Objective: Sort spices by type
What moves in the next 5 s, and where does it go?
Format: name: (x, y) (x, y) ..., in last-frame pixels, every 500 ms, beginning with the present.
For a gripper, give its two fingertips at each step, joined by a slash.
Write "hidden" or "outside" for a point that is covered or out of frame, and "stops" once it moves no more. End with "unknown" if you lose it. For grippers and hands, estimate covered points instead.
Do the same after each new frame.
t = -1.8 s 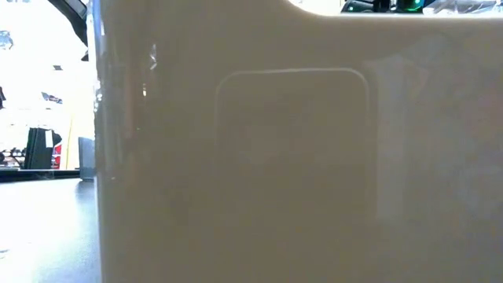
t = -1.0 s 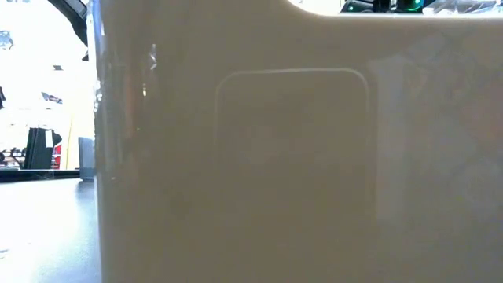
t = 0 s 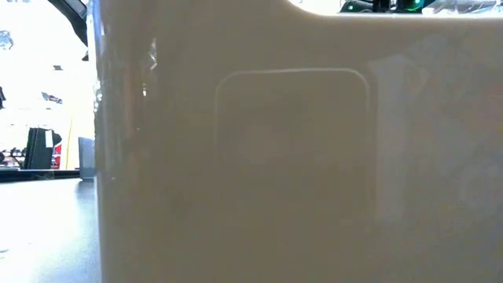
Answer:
gripper: outside outside outside outside outside outside (330, 39)/(495, 39) (339, 57)/(483, 57) (350, 79)/(468, 79) (350, 87)/(468, 87) (350, 90)/(468, 90)

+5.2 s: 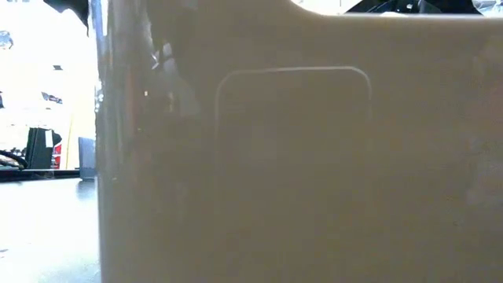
gripper: (350, 90)/(468, 90) (346, 90)/(472, 90) (322, 67)/(491, 67) outside outside outside outside outside outside outside outside

